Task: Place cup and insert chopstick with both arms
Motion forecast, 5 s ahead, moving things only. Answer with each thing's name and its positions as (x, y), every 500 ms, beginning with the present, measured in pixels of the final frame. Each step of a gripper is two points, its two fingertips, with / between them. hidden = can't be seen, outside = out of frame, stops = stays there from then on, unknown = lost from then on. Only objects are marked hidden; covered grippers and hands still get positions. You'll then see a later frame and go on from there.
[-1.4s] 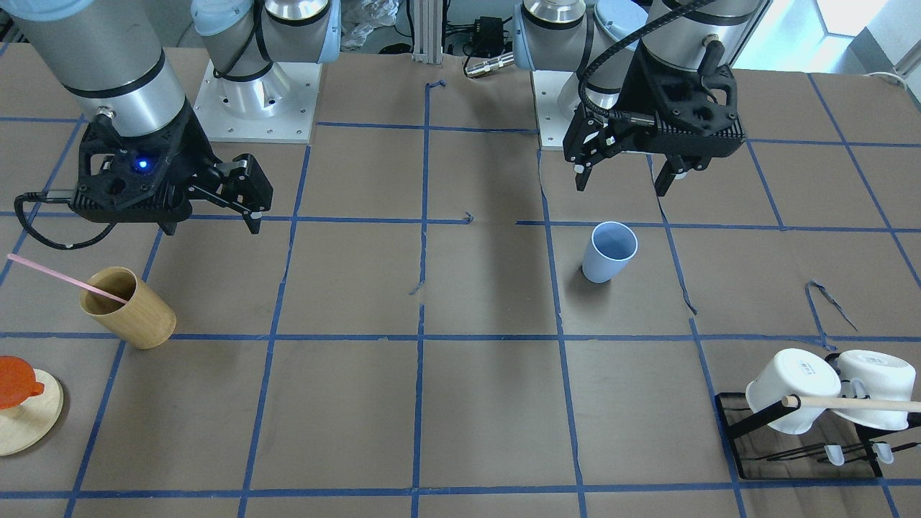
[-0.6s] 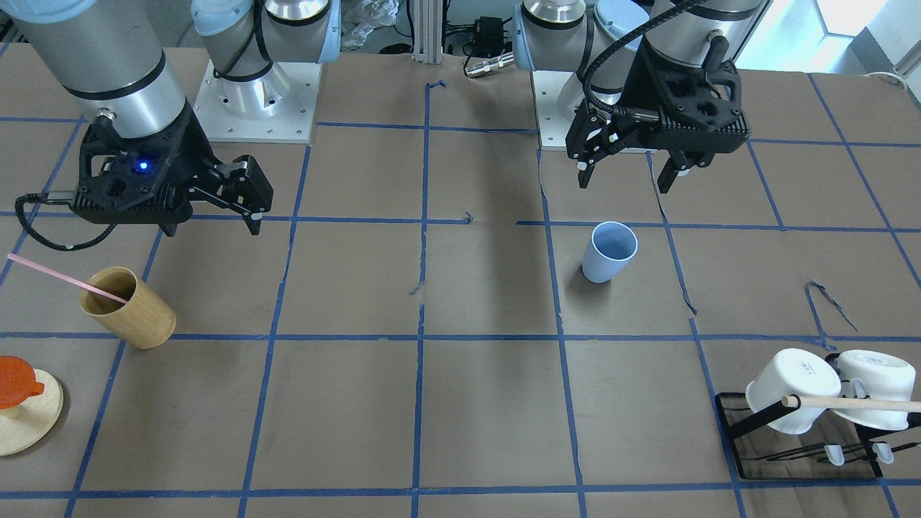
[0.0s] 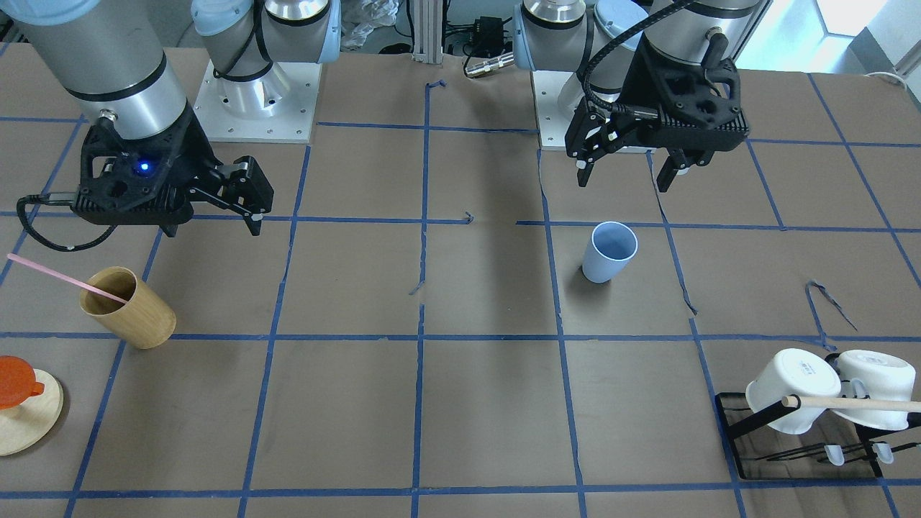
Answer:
light blue cup: (609, 252) (609, 252) (609, 252) (609, 252) (609, 252) (609, 252) (609, 252) (609, 252) (608, 252) (606, 253) (576, 279)
robot's left gripper: (656, 187)/(584, 183) (655, 187)/(583, 183) (657, 187)/(585, 183) (658, 186)/(585, 182) (658, 186)/(585, 183) (658, 187)/(585, 183) (645, 200)/(577, 196) (623, 222)/(569, 223) (608, 240)/(565, 242) (595, 248)/(579, 249) (594, 264)/(592, 264)
robot's right gripper: (256, 230)/(180, 231) (257, 232)/(181, 232) (257, 232)/(182, 233) (259, 232)/(184, 233) (262, 233)/(187, 234) (262, 233)/(188, 235) (262, 233)/(188, 235) (254, 238)/(179, 240) (185, 251)/(111, 258) (131, 237)/(60, 269) (86, 223)/(32, 273)

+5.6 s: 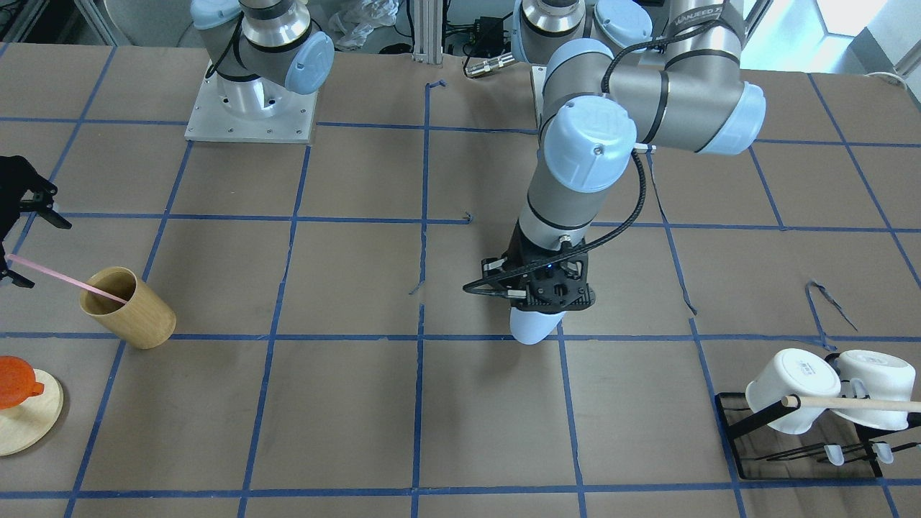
light blue cup: (535, 314) (489, 349) (443, 384) (434, 388) (427, 390) stops
pink chopstick: (79, 283) (79, 283) (79, 283) (79, 283) (77, 283) (68, 281) (61, 271) (54, 260) (80, 253) (190, 259) (302, 303)
robot's left gripper: (519, 300)/(516, 300) (449, 346)/(446, 345) (419, 371)/(416, 371) (408, 376)/(404, 375) (432, 352)/(388, 344) (501, 252)/(432, 243) (547, 169)/(482, 162) (600, 155)/(536, 149) (607, 168)/(541, 162) stops
robot's right gripper: (65, 229)/(29, 284) (55, 245)/(22, 296) (61, 252)/(35, 295) (57, 256)/(35, 292) (54, 260)/(37, 287) (47, 271)/(43, 276) (41, 269)/(37, 274) (8, 252)/(3, 257) (10, 210)/(4, 215) (172, 223)/(165, 228) (307, 271)/(300, 273)

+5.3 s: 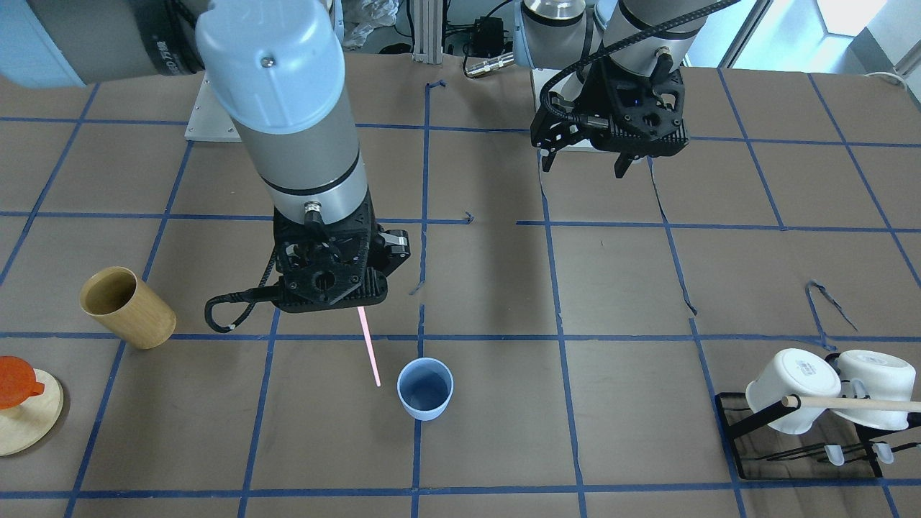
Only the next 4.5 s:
pink chopstick: (366, 328) (399, 330) (424, 334) (428, 347) (431, 355) stops
robot's right gripper: (359, 288)/(352, 289) (414, 289)/(407, 289) (425, 313)/(418, 313) (428, 323)/(420, 323) (427, 329)/(407, 328) (303, 313)/(261, 318) (252, 199)/(173, 207) (249, 172)/(169, 180) stops

